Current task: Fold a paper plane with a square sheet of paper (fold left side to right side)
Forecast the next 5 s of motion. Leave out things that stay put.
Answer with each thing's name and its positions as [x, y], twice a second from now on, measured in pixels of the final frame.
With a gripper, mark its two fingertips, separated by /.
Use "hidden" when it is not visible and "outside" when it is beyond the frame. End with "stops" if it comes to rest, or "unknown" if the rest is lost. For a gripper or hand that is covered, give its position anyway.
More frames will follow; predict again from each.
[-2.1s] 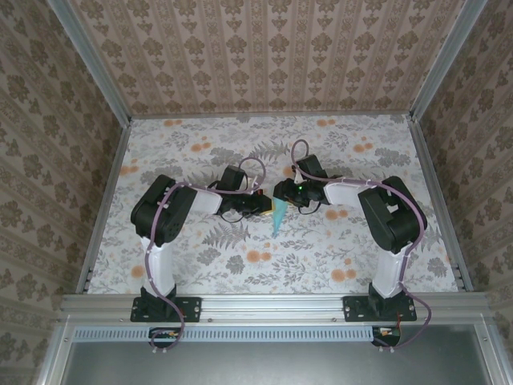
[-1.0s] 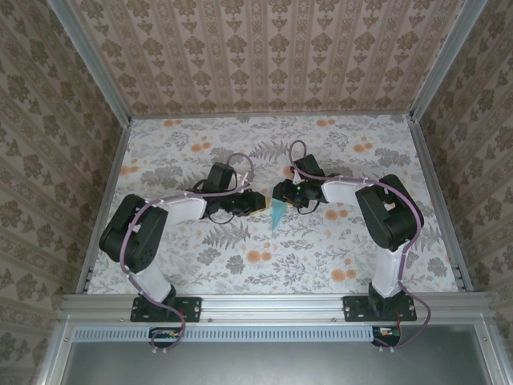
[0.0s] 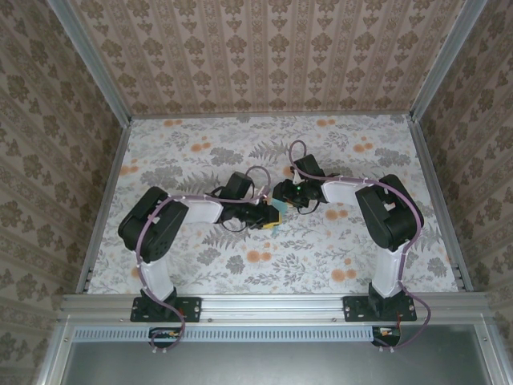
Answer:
robot's right gripper: [275, 197]/[284, 201] [275, 197]/[284, 201] [275, 197]/[284, 201] [277, 197]/[286, 201] [281, 201]/[284, 202] [277, 208]/[280, 209] [278, 207]/[280, 207] [280, 203]/[282, 204] [284, 197]/[287, 198] [287, 191]/[289, 192] [291, 184]/[294, 185]

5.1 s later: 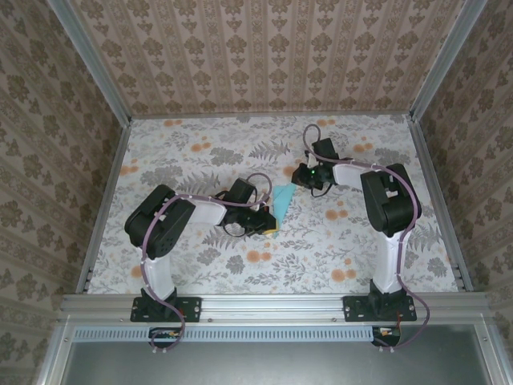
robot's left gripper: [276, 231]/[276, 231] [276, 231]/[276, 230] [276, 231]/[276, 231] [276, 231]/[276, 231] [276, 231]/[276, 231] [276, 231]/[276, 231] [276, 231]/[276, 231] [276, 230]/[276, 230] [268, 224]/[271, 223] [277, 231]/[279, 230] [281, 232]/[282, 231]
robot's right gripper: [293, 181]/[296, 182] [293, 177]/[296, 178] [277, 211]/[279, 212] [276, 217]/[278, 218] [278, 216]/[280, 217] [284, 204]/[286, 205] [280, 201]/[282, 202] stops

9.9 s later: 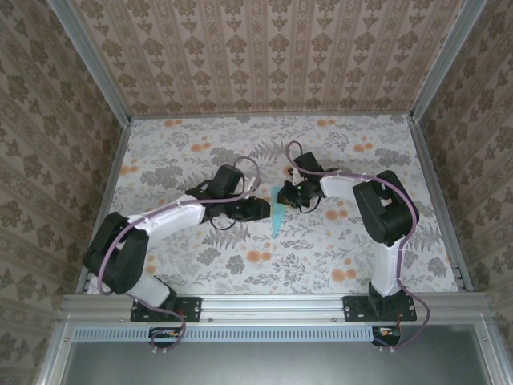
light blue folded paper: [277, 207] [279, 206] [281, 206] [279, 207] [277, 208] [279, 210] [281, 213] [285, 215] [289, 214] stops
robot's left gripper: [264, 216]/[271, 215] [222, 187]/[238, 185] [201, 189]/[224, 183] [198, 189]/[221, 182] [198, 190]/[221, 183] [196, 192]/[219, 185] [196, 193]/[219, 186] [196, 193]/[219, 186] [196, 192]/[219, 185] [197, 189]/[220, 183] [199, 187]/[222, 182]
robot's right gripper: [279, 202]/[281, 203] [285, 184]/[297, 186] [275, 203]/[294, 202] [275, 207]/[289, 205] [282, 207]/[284, 207] [272, 202]/[272, 202] [284, 215]/[285, 216] [297, 219]/[299, 219] [298, 216]/[303, 217] [297, 204]/[312, 205] [287, 221]/[306, 219]

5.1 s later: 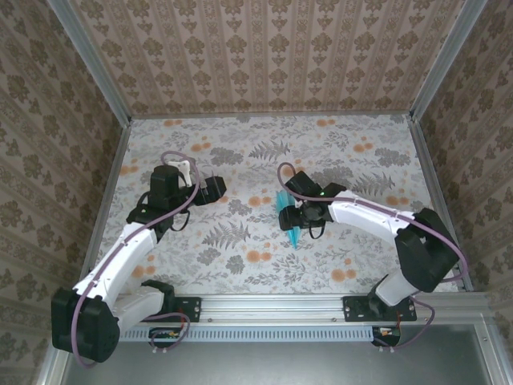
light blue folded paper: [291, 213] [290, 213] [289, 213] [287, 208] [285, 188] [280, 172] stops
robot's left gripper: [199, 187]/[222, 182] [199, 187]/[222, 183] [201, 188]/[224, 184] [202, 188]/[225, 185] [210, 185]/[230, 185] [210, 185]/[231, 187] [211, 185]/[231, 188] [211, 185]/[231, 188] [211, 186]/[231, 188] [211, 187]/[231, 188] [206, 186]/[227, 186]
robot's right gripper: [285, 224]/[304, 222] [288, 227]/[300, 226] [290, 229]/[297, 228] [290, 224]/[291, 224] [286, 193]/[286, 193] [281, 183]/[281, 183] [279, 187]/[282, 187] [277, 188]/[283, 188] [277, 189]/[283, 189] [276, 189]/[285, 188] [279, 184]/[290, 183]

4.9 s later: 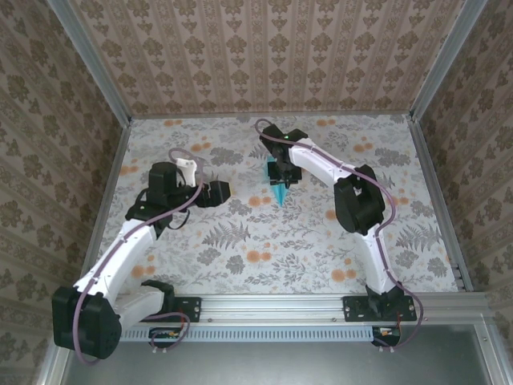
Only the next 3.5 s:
robot's left gripper: [208, 186]/[229, 187] [185, 178]/[209, 174] [163, 171]/[192, 168] [158, 173]/[188, 171] [157, 175]/[188, 174] [154, 180]/[185, 179] [160, 190]/[188, 193] [162, 186]/[189, 189]
robot's right gripper: [277, 183]/[288, 183] [297, 173]/[315, 172] [334, 181]/[364, 184] [352, 188]/[382, 193] [345, 184]/[373, 185] [344, 179]/[372, 179] stops

